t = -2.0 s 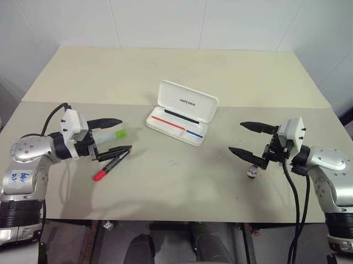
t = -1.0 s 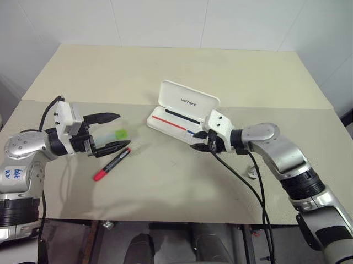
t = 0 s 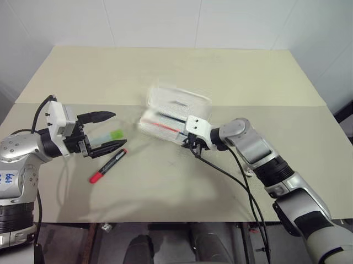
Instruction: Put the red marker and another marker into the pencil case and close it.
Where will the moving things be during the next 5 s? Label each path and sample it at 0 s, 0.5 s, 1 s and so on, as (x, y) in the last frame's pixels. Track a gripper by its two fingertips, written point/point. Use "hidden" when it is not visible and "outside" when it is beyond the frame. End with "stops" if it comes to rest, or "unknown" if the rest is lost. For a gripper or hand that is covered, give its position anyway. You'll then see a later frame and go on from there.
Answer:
white pencil case: (175, 116) (179, 125) (187, 148) (187, 150) (187, 149) (184, 143) (184, 142) (184, 143) (184, 144) (184, 147) (183, 150)
left gripper: (116, 114)/(127, 140) (121, 122)/(129, 149) (129, 131)/(133, 160) (133, 132)/(137, 162) (134, 130)/(138, 160) (132, 131)/(136, 161) (129, 131)/(133, 161) (128, 130)/(133, 159) (128, 128)/(133, 157) (129, 127)/(132, 156) (129, 125)/(135, 153)
right gripper: (183, 141)/(181, 146) (195, 152)/(193, 157) (207, 175)/(207, 179) (208, 175)/(209, 179) (204, 171)/(207, 182) (207, 158)/(209, 185) (206, 156)/(205, 188) (197, 150)/(194, 178) (187, 141)/(180, 162) (178, 141)/(171, 158) (176, 144)/(171, 167)

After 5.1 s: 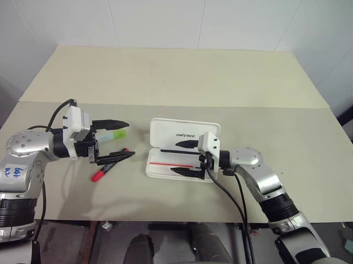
red and black marker: (111, 164) (111, 164) (111, 164) (111, 164) (110, 164) (115, 164) (138, 159) (174, 152) (179, 153) stops
left gripper: (130, 125)/(135, 152) (129, 127)/(133, 155) (110, 147)/(116, 171) (109, 156)/(120, 172) (111, 160)/(117, 169) (115, 160)/(117, 169) (137, 155)/(138, 163) (173, 148)/(174, 157) (179, 147)/(179, 158) (177, 143)/(176, 165) (131, 135)/(131, 160)
right gripper: (175, 144)/(170, 169) (175, 134)/(172, 163) (192, 127)/(193, 161) (199, 121)/(196, 156) (201, 121)/(196, 155) (203, 121)/(198, 153) (211, 123)/(205, 154) (224, 130)/(215, 160) (217, 137)/(211, 170) (214, 132)/(207, 164) (205, 124)/(199, 157)

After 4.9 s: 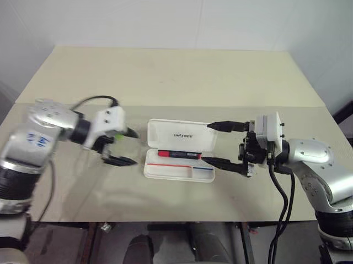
green highlighter: (108, 137) (108, 137) (108, 137) (103, 136) (105, 133) (119, 147) (160, 165) (166, 169) (170, 169) stops
left gripper: (138, 137)/(137, 163) (103, 128)/(107, 150) (104, 125)/(109, 144) (102, 131)/(105, 141) (103, 129)/(104, 139) (120, 141)/(120, 153) (160, 159)/(159, 171) (166, 163)/(165, 176) (173, 160)/(168, 182) (184, 150)/(176, 177) (175, 134)/(168, 162)
right gripper: (207, 125)/(201, 158) (195, 117)/(191, 153) (191, 117)/(188, 154) (191, 116)/(188, 153) (196, 118)/(191, 153) (209, 122)/(202, 154) (212, 125)/(204, 157) (213, 126)/(204, 158) (218, 126)/(207, 156) (239, 124)/(225, 150) (265, 160)/(243, 170)

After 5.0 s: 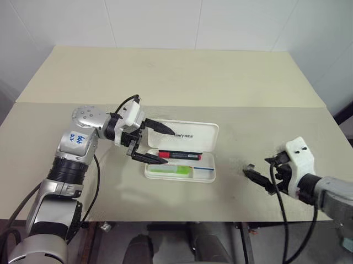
white pencil case: (183, 150) (183, 150) (183, 150) (183, 150) (183, 150) (183, 150) (183, 150) (183, 150) (183, 150) (182, 152) (182, 158)
small grey and white eraser: (251, 171) (251, 171) (251, 162) (218, 163) (202, 172) (202, 174) (202, 174) (202, 174) (202, 174) (202, 174) hidden
left gripper: (175, 134)/(168, 162) (172, 129)/(165, 157) (173, 127)/(166, 157) (165, 136)/(159, 164) (163, 143)/(157, 172) (162, 140)/(157, 169) (160, 135)/(155, 162) (158, 122)/(155, 139) (156, 108)/(154, 115) (159, 117)/(158, 120) (166, 137)/(164, 140)
right gripper: (265, 160)/(243, 170) (254, 163)/(235, 173) (253, 157)/(244, 162) (220, 159)/(216, 167) (202, 167)/(200, 176) (197, 159)/(197, 175) (200, 131)/(198, 161) (211, 125)/(206, 154) (222, 119)/(214, 147) (222, 121)/(214, 149) (214, 129)/(210, 161)

